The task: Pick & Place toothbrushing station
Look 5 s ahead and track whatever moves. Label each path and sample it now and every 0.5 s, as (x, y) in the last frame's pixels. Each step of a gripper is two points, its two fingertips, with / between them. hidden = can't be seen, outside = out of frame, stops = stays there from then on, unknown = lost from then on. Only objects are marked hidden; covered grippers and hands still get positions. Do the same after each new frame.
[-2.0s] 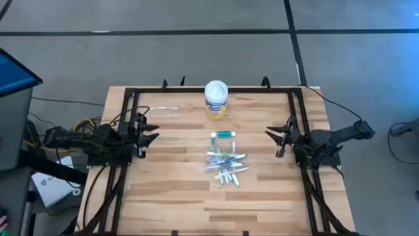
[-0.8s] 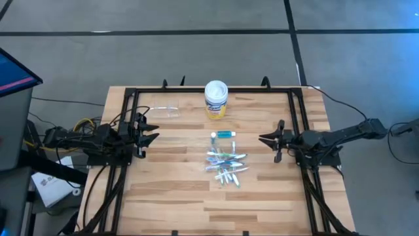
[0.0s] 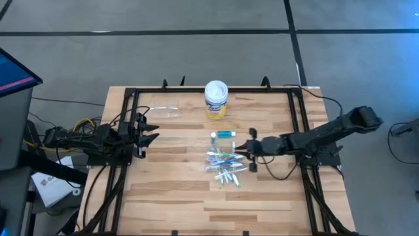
purple and white toothbrush: (223, 159) (223, 159) (223, 159) (223, 159) (223, 159) (223, 159) (223, 160) (211, 154) (198, 144) (194, 140) (193, 138)
robot's left gripper: (160, 127)/(160, 133) (160, 127)/(160, 133) (160, 127)/(160, 134) (161, 128)/(161, 134) (161, 128)/(161, 134) (161, 128)/(161, 134) (161, 128)/(161, 134) (161, 128)/(161, 134) (161, 127)/(161, 134) (168, 129)/(168, 135) (182, 129)/(183, 135)
robot's right gripper: (233, 152)/(233, 150) (224, 161)/(223, 158) (220, 164)/(220, 159) (218, 165)/(217, 160) (219, 164)/(218, 159) (220, 163)/(219, 162) (217, 162)/(217, 162) (199, 153)/(199, 153) (186, 137)/(186, 137) stops

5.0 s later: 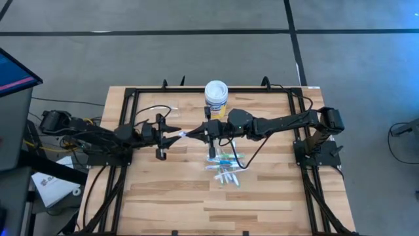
purple and white toothbrush: (193, 138) (193, 138) (193, 138) (192, 137) (192, 137) (183, 130) (176, 119) (168, 111) (160, 103) (151, 96) (151, 98)
robot's left gripper: (182, 129)/(182, 136) (189, 131)/(189, 138) (190, 132)/(190, 139) (190, 134)/(190, 136) (190, 134)/(190, 135) (180, 128)/(180, 128) (173, 115)/(173, 116) (170, 105)/(170, 105) (157, 94)/(157, 95) (150, 93)/(150, 93) (148, 98)/(149, 98)
robot's right gripper: (185, 135)/(185, 135) (185, 135)/(185, 135) (185, 134)/(185, 134) (185, 134)/(185, 134) (186, 134)/(186, 133) (186, 135)/(186, 130) (188, 140)/(187, 136) (191, 150)/(191, 145) (194, 152)/(194, 147) stops

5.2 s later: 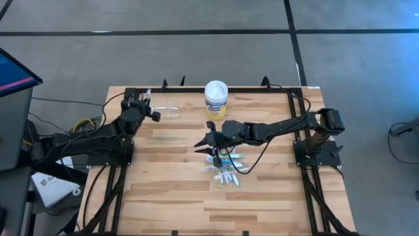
purple and white toothbrush: (151, 100) (150, 101) (148, 102) (147, 103) (145, 106) stops
robot's left gripper: (147, 99)/(149, 99) (147, 99)/(149, 100) (142, 98)/(148, 100) (135, 95)/(142, 97) (130, 90)/(138, 91) (147, 93)/(153, 96) (171, 119)/(173, 124) (181, 139)/(181, 144) (184, 146)/(184, 151) stops
robot's right gripper: (195, 151)/(194, 147) (195, 151)/(194, 147) (195, 152)/(194, 147) (195, 152)/(194, 147) (195, 152)/(194, 147) (195, 152)/(194, 147) (200, 155)/(200, 151) (209, 158)/(209, 155) (215, 160)/(214, 157) (217, 158)/(217, 154) (219, 156)/(218, 153)

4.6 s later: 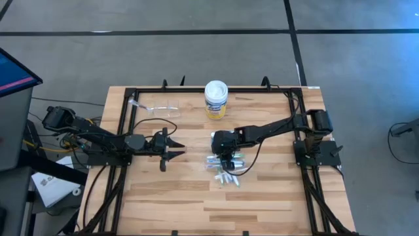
green and white toothbrush: (227, 156) (227, 157) (227, 158) (227, 159) (220, 156) (206, 149) (195, 142) (189, 138) stops
robot's left gripper: (185, 147)/(185, 152) (185, 147)/(185, 152) (185, 147)/(185, 152) (185, 147)/(185, 152) (185, 147)/(185, 152) (185, 147)/(185, 152) (184, 142)/(184, 147) (181, 135)/(182, 141) (179, 129)/(180, 138) (184, 129)/(185, 138) (185, 131)/(185, 135)
robot's right gripper: (217, 158)/(217, 154) (219, 156)/(219, 153) (222, 159)/(221, 156) (222, 159)/(222, 158) (214, 156)/(214, 156) (202, 148)/(202, 148) (193, 140)/(193, 140) (188, 136)/(188, 136) stops

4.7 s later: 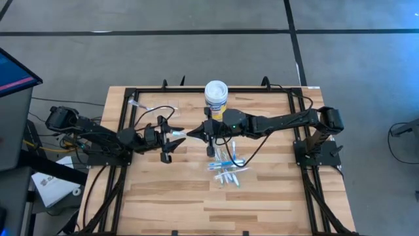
green and white toothbrush: (188, 136) (188, 135) (187, 134) (184, 133) (174, 126) (166, 117) (160, 109) (154, 102) (151, 99) stops
robot's left gripper: (184, 129)/(186, 138) (185, 133)/(185, 133) (185, 132)/(185, 132) (182, 130)/(182, 130) (172, 122)/(172, 122) (166, 111)/(166, 111) (161, 100)/(161, 100) (155, 93)/(155, 94) (149, 91)/(149, 91) (148, 94)/(149, 94) (148, 96)/(148, 96)
robot's right gripper: (187, 135)/(187, 135) (187, 135)/(187, 135) (188, 133)/(188, 132) (191, 134)/(191, 129) (191, 131)/(192, 126) (192, 138)/(192, 133) (193, 142)/(192, 137) stops

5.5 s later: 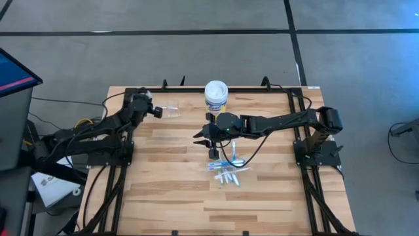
robot's left gripper: (150, 99)/(151, 99) (148, 98)/(151, 99) (146, 94)/(151, 96) (158, 100)/(162, 102) (175, 123)/(176, 127) (182, 142)/(182, 147) (186, 146)/(186, 151) stops
robot's right gripper: (194, 143)/(193, 138) (194, 143)/(193, 138) (194, 143)/(193, 138) (196, 144)/(196, 140) (206, 151)/(205, 147) (215, 162)/(214, 158) (219, 170)/(218, 166) (217, 172)/(217, 168) (216, 170)/(216, 168) (218, 167)/(218, 167) (216, 165)/(216, 165)

